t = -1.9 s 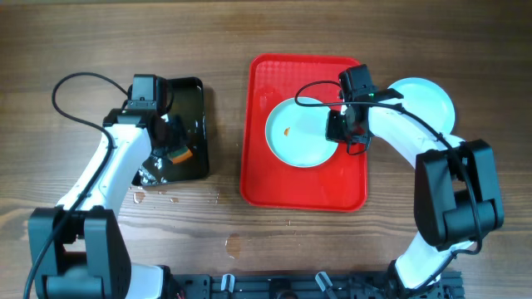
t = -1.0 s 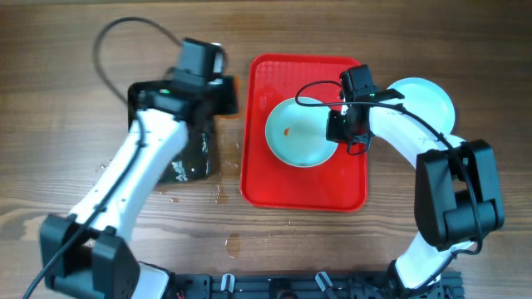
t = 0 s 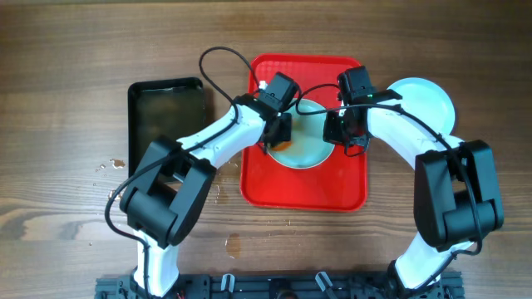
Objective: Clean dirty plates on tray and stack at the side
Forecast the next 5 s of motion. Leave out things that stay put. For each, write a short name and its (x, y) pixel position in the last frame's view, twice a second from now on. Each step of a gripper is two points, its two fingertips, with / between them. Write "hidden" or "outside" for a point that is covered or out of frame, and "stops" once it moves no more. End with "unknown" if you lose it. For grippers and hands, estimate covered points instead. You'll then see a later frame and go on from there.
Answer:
green and orange sponge: (281, 136) (252, 123) (167, 139) (164, 152) stops
light blue plate: (300, 134) (301, 135) (303, 136) (313, 135) (347, 135) (382, 180) (383, 182) (387, 164) (367, 128) (341, 104) (342, 94)
robot's left gripper: (277, 125)/(277, 125) (251, 108)/(251, 108) (161, 125)/(161, 125) (145, 149)/(180, 133) stops
robot's right gripper: (335, 140)/(335, 140) (337, 144)/(337, 144) (340, 139)/(340, 139) (352, 132)/(353, 132) (367, 98)/(367, 98) (356, 116)/(361, 115) (417, 176)/(429, 187) (410, 198)/(411, 198) (406, 134)/(406, 134) (367, 103)/(367, 103) (362, 98)/(363, 98)

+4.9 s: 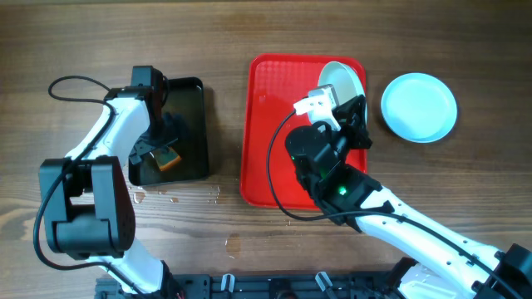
light blue plate: (342, 94) (343, 94) (343, 94) (342, 93) (360, 100) (423, 103) (419, 106) stops
robot's right gripper: (362, 98)/(362, 98) (362, 98)/(363, 98) (362, 97)/(362, 97) (363, 97)/(363, 97) (385, 108)/(386, 108) (462, 120)/(462, 121) (427, 101)/(438, 112) (347, 138)/(375, 141) (349, 158)/(388, 133) (357, 170)/(401, 150) (366, 158)/(409, 148)

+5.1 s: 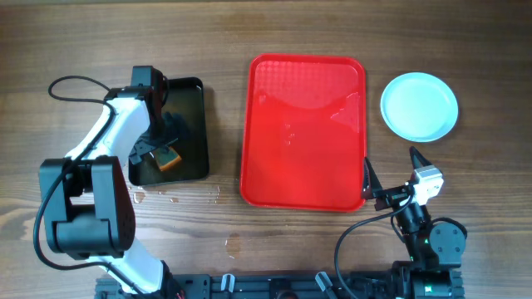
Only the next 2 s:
robot's left gripper: (145, 149)/(180, 133) (147, 148)/(183, 132) (157, 138)/(200, 127) (132, 152)/(172, 145) (145, 158)/(183, 154)

